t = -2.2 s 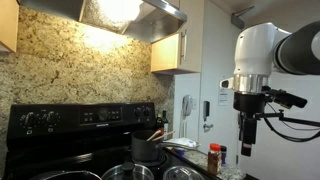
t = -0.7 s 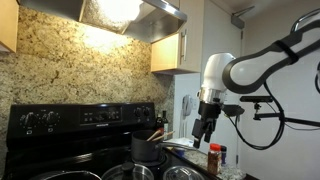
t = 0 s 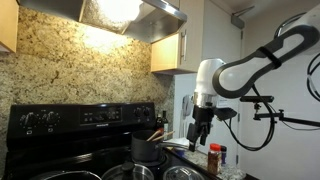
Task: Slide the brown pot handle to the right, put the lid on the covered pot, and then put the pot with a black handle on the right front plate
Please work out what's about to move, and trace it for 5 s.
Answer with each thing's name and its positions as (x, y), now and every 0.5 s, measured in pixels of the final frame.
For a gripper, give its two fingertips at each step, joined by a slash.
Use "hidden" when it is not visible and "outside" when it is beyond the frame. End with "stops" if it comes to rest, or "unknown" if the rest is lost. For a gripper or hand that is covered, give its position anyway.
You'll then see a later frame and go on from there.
gripper: (202, 145)/(192, 151) (205, 138)/(196, 145) (199, 142)/(191, 150) (195, 140)/(189, 148) (187, 142)/(184, 149) (183, 146)/(181, 152) (182, 148)/(181, 151) (186, 143)/(186, 145) (184, 140)/(185, 142) (187, 139)/(188, 141) (189, 139)/(191, 140)

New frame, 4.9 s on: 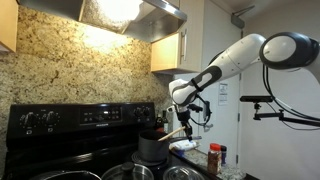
gripper: (189, 139)/(191, 140) (186, 139)/(187, 141) (185, 139)/(187, 140) (183, 137)/(187, 141) (184, 133)/(190, 139) (188, 128)/(192, 134) (196, 129)/(199, 134) (190, 143)/(185, 149) (184, 153)/(174, 159) (188, 159)/(175, 164) (196, 166)/(182, 173)

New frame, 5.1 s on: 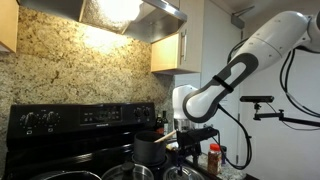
glass lid with metal handle: (183, 176) (183, 176) (182, 176) (179, 172) (173, 162) (167, 159) (150, 153) (135, 155) (131, 157) (130, 160) (128, 162)
gripper: (196, 167)/(181, 175) (188, 172)/(181, 177) (186, 174)/(183, 176) (181, 167)/(179, 169) (176, 153)/(173, 155) (172, 150)/(170, 152) (153, 144)/(151, 147) (136, 146)/(135, 149) (134, 148)/(134, 151) (133, 151)/(133, 154) (130, 152)/(130, 155)

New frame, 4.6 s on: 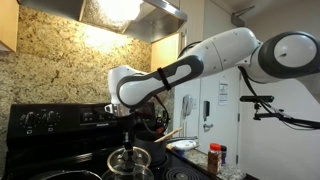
glass lid with metal handle: (129, 161) (128, 163) (129, 165) stops
gripper: (132, 152)/(131, 154) (130, 153)/(130, 156) (131, 157)/(132, 160) (131, 157)/(132, 160) (132, 148)/(133, 157) (139, 123)/(138, 133) (142, 120)/(141, 131) (135, 126)/(133, 138) (120, 141)/(113, 159) (116, 146)/(110, 167) (124, 150)/(119, 172)

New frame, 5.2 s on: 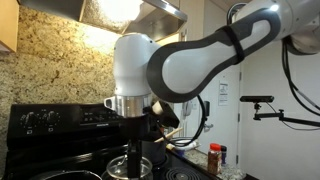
gripper: (137, 159)/outside outside outside outside outside outside outside outside outside outside outside

